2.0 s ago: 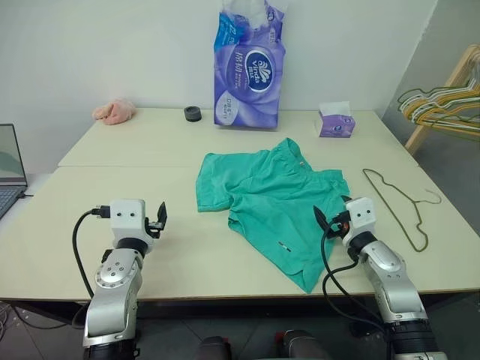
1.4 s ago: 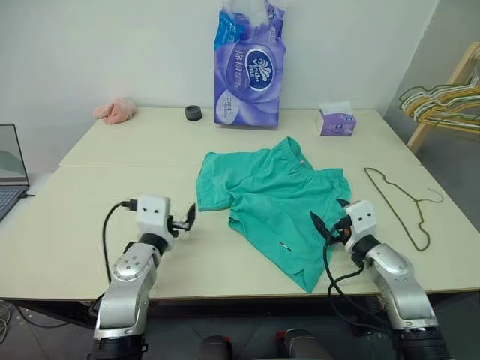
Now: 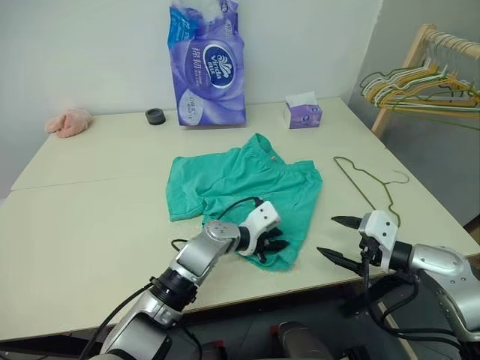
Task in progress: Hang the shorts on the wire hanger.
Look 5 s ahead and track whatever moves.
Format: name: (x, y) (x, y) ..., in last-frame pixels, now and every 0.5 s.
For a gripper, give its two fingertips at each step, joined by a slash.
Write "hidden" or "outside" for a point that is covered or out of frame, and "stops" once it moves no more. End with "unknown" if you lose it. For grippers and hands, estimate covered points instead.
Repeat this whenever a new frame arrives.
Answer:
green shorts: (246, 197) (234, 192) (228, 195) (226, 196) (239, 211) (243, 228) (247, 245) (251, 245) (251, 245) (246, 246) (241, 247)
olive green wire hanger: (373, 187) (371, 182) (373, 183) (373, 183) (373, 183) (378, 185) (383, 187) (385, 188) (385, 188) (377, 186) (370, 184)
left gripper: (283, 232)/(289, 243) (236, 219)/(238, 222) (206, 220)/(208, 222) (197, 227)/(199, 230) (180, 274)/(180, 277) (178, 294)/(178, 298) (175, 314)/(175, 319) (186, 242)/(194, 267) (213, 184)/(228, 215) (237, 179)/(249, 212) (231, 185)/(238, 220)
right gripper: (317, 247)/(331, 218) (308, 218)/(315, 188) (286, 195)/(289, 172) (290, 187)/(290, 184) (315, 220)/(315, 217) (319, 248)/(319, 245) (324, 276)/(324, 273) (312, 231)/(321, 208) (326, 193)/(346, 167) (364, 187)/(392, 176) (373, 189)/(390, 186)

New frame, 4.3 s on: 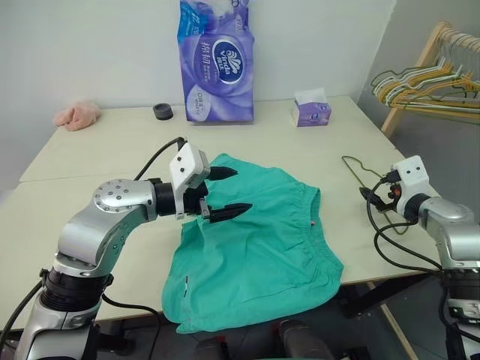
olive green wire hanger: (381, 187) (371, 184) (367, 184) (362, 177) (309, 137) (245, 189) (248, 187) (252, 178) (245, 178) (246, 183) (249, 190)
left gripper: (239, 173)/(253, 205) (235, 187)/(243, 223) (223, 181)/(232, 216) (205, 158)/(219, 188) (169, 133)/(192, 151) (202, 184)/(213, 206) (184, 174)/(201, 191) (199, 196)/(211, 216) (220, 207)/(231, 227) (225, 214)/(228, 219) (224, 218)/(225, 221)
right gripper: (359, 187)/(390, 171) (371, 186)/(395, 184) (376, 193)/(381, 191) (370, 193)/(372, 191) (332, 135)/(333, 132) (266, 170)/(266, 167) (269, 169)/(269, 166) (271, 160)/(271, 157) (264, 160)/(264, 157) (265, 164)/(265, 161) (272, 185)/(272, 178)

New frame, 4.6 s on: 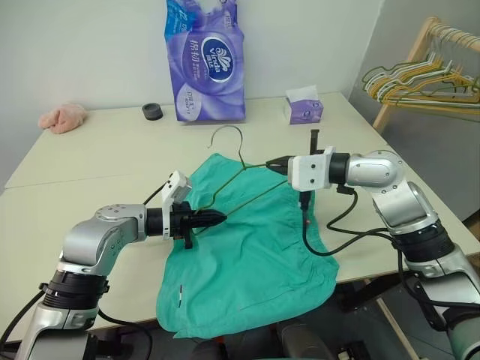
green shorts: (241, 247) (241, 247) (241, 247) (241, 247) (241, 247) (241, 247) (241, 247) (238, 247) (238, 247) (237, 245) (228, 240)
olive green wire hanger: (246, 184) (250, 192) (254, 199) (257, 206) (264, 203) (310, 192) (362, 215) (352, 221) (334, 213) (306, 196) (277, 181)
left gripper: (227, 215)/(227, 218) (224, 219)/(225, 222) (221, 223)/(222, 226) (219, 225)/(221, 229) (210, 202)/(214, 213) (171, 162)/(182, 173) (196, 198)/(201, 214) (202, 203)/(206, 219) (203, 202)/(207, 218) (197, 186)/(205, 203) (178, 144)/(195, 166)
right gripper: (265, 165)/(265, 162) (274, 190)/(274, 182) (283, 216)/(282, 202) (289, 227)/(288, 219) (295, 224)/(295, 221) (328, 230)/(329, 227) (371, 264)/(372, 262) (364, 271)/(365, 268) (344, 255)/(344, 253) (312, 230)/(312, 228) (291, 214)/(292, 212)

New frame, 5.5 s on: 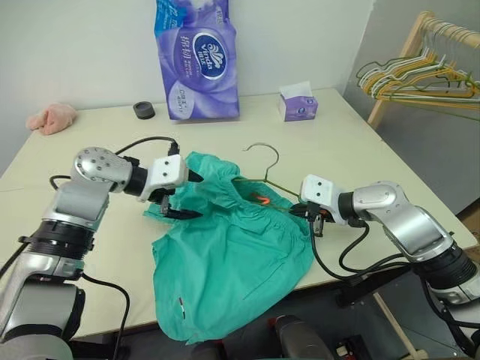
green shorts: (224, 245) (221, 249) (221, 248) (221, 249) (216, 249) (216, 249) (232, 241) (249, 249) (254, 246) (260, 242) (266, 238)
olive green wire hanger: (261, 188) (255, 192) (257, 191) (254, 183) (245, 170) (246, 169) (248, 155) (252, 178) (253, 186) (258, 190) (263, 194)
left gripper: (203, 179)/(203, 215) (211, 200)/(217, 211) (221, 208)/(223, 211) (221, 208)/(222, 210) (213, 200)/(215, 202) (213, 200)/(215, 202) (217, 190)/(219, 192) (211, 213)/(213, 215) (212, 216)/(214, 218) (218, 217)/(220, 220) (224, 219)/(226, 222)
right gripper: (288, 211)/(289, 209) (283, 212)/(283, 209) (286, 211)/(287, 208) (303, 229)/(305, 205) (295, 244)/(307, 220) (287, 240)/(295, 231) (306, 209)/(307, 207) (317, 210)/(318, 208) (311, 208)/(314, 201) (304, 206)/(308, 193) (298, 204)/(303, 184)

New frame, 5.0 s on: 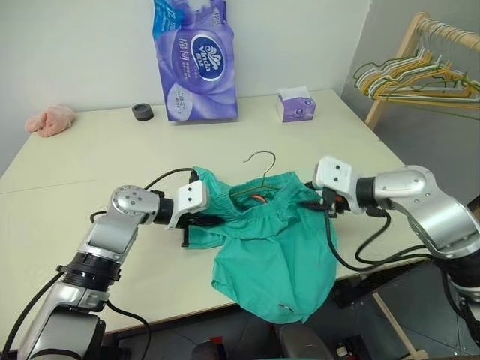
green shorts: (266, 238) (266, 241) (266, 243) (266, 245) (267, 245) (267, 245) (269, 244) (275, 243) (278, 242) (289, 233) (342, 225)
olive green wire hanger: (263, 194) (263, 197) (264, 199) (265, 201) (267, 201) (269, 202) (273, 204) (285, 206) (289, 196) (318, 188) (394, 178)
left gripper: (224, 219)/(226, 222) (226, 221)/(228, 224) (227, 222)/(229, 225) (228, 223)/(229, 227) (218, 207)/(224, 219) (205, 189)/(215, 211) (205, 199)/(208, 209) (208, 193)/(209, 201) (196, 186)/(205, 201) (228, 183)/(235, 203) (288, 180)/(293, 204)
right gripper: (298, 204)/(303, 184) (299, 217)/(303, 196) (297, 216)/(300, 204) (295, 215)/(296, 212) (298, 217)/(299, 214) (299, 218)/(301, 215) (303, 220)/(305, 218) (315, 226)/(317, 223) (316, 221)/(318, 218) (335, 220)/(335, 217) (396, 221)/(397, 218)

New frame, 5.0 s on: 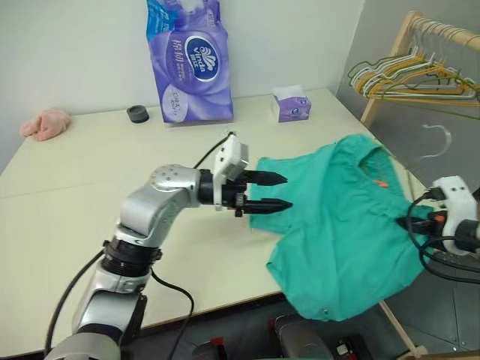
green shorts: (342, 225) (380, 214) (423, 192) (453, 180) (453, 187) (460, 191) (465, 194) (466, 196) (466, 196) (462, 206) (454, 210)
left gripper: (288, 180)/(293, 204) (340, 152)/(350, 179) (391, 114)/(409, 142) (432, 92)/(451, 124) (441, 96)/(458, 131) (450, 105)/(465, 142) (455, 110)/(467, 148) (459, 113)/(471, 151) (457, 116)/(469, 154) (439, 118)/(451, 155) (248, 145)/(265, 158)
right gripper: (396, 221)/(397, 218) outside outside outside outside outside outside outside outside outside (363, 146)/(398, 125)

